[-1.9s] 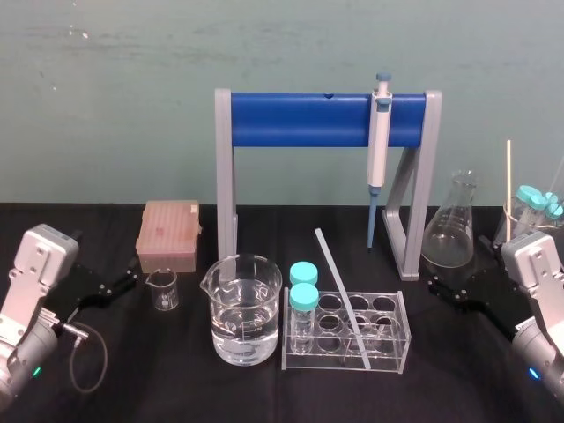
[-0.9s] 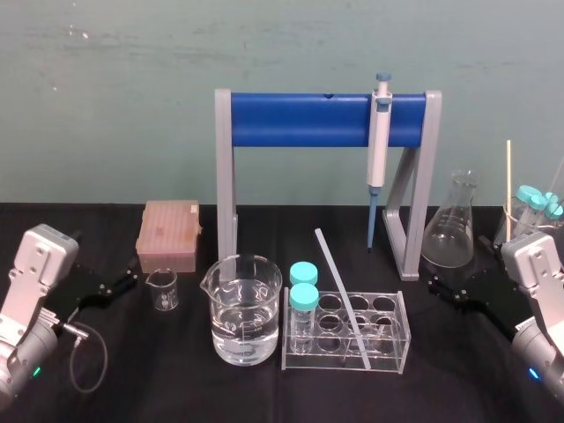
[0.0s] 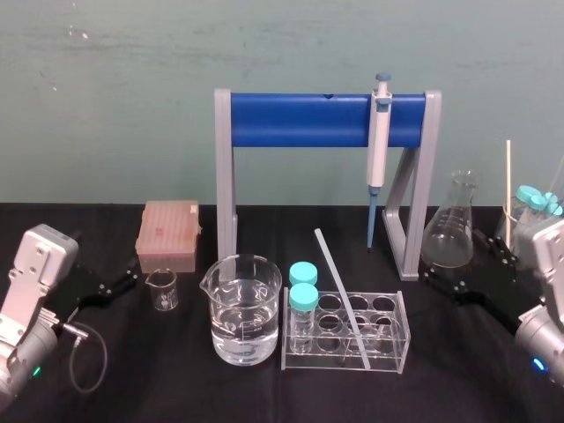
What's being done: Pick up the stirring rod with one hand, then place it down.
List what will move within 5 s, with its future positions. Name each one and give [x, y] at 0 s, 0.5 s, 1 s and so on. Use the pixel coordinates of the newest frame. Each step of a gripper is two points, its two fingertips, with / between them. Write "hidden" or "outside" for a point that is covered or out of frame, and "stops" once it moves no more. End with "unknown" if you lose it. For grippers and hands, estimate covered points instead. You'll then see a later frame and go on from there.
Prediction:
translucent white stirring rod: [343, 299] [343, 299] [343, 299] [343, 299] [343, 299] [343, 299] [343, 297] [346, 285] [363, 243] [413, 179] [418, 180]
robot's right gripper: [423, 257]/[470, 233] [358, 258]/[396, 233] [316, 270]/[349, 241] [297, 269]/[331, 240] [299, 267]/[329, 240] [307, 260]/[322, 246] [316, 255]/[319, 253] [319, 244]/[322, 240] [347, 201]/[350, 198] [405, 132]/[410, 130] [414, 132]/[419, 129]

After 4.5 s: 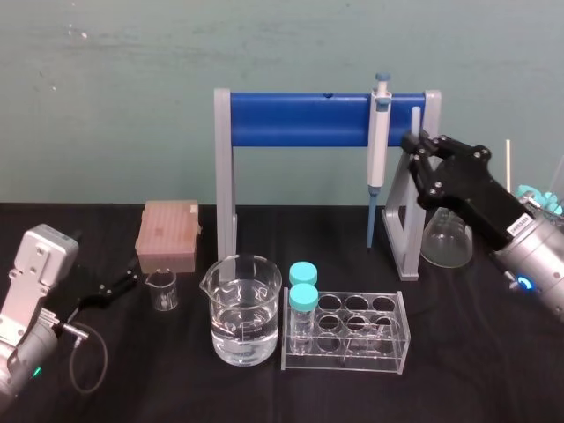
translucent white stirring rod: [413, 179] [418, 180] [419, 182] [417, 185] [416, 186] [415, 187] [415, 188] [408, 199] [389, 226] [370, 252] [360, 260]
robot's right gripper: [405, 132]/[410, 130] [414, 132]/[419, 129] [413, 135]/[417, 133] [411, 138]/[415, 135] [409, 140]/[413, 137] [408, 140]/[412, 138] [408, 141]/[412, 138] [408, 142]/[412, 139] [385, 164]/[388, 161] [360, 208]/[362, 205] [348, 219]/[350, 215]

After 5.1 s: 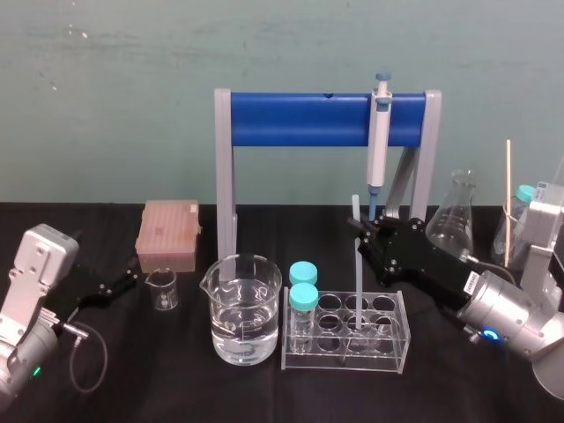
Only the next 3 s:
translucent white stirring rod: [358, 262] [352, 280] [350, 291] [348, 298] [339, 300] stops
robot's right gripper: [346, 220]/[349, 216] [337, 238]/[339, 235] [331, 255]/[334, 252] [329, 258]/[332, 254] [323, 262]/[333, 248] [322, 262]/[348, 232] [425, 247]/[473, 230]

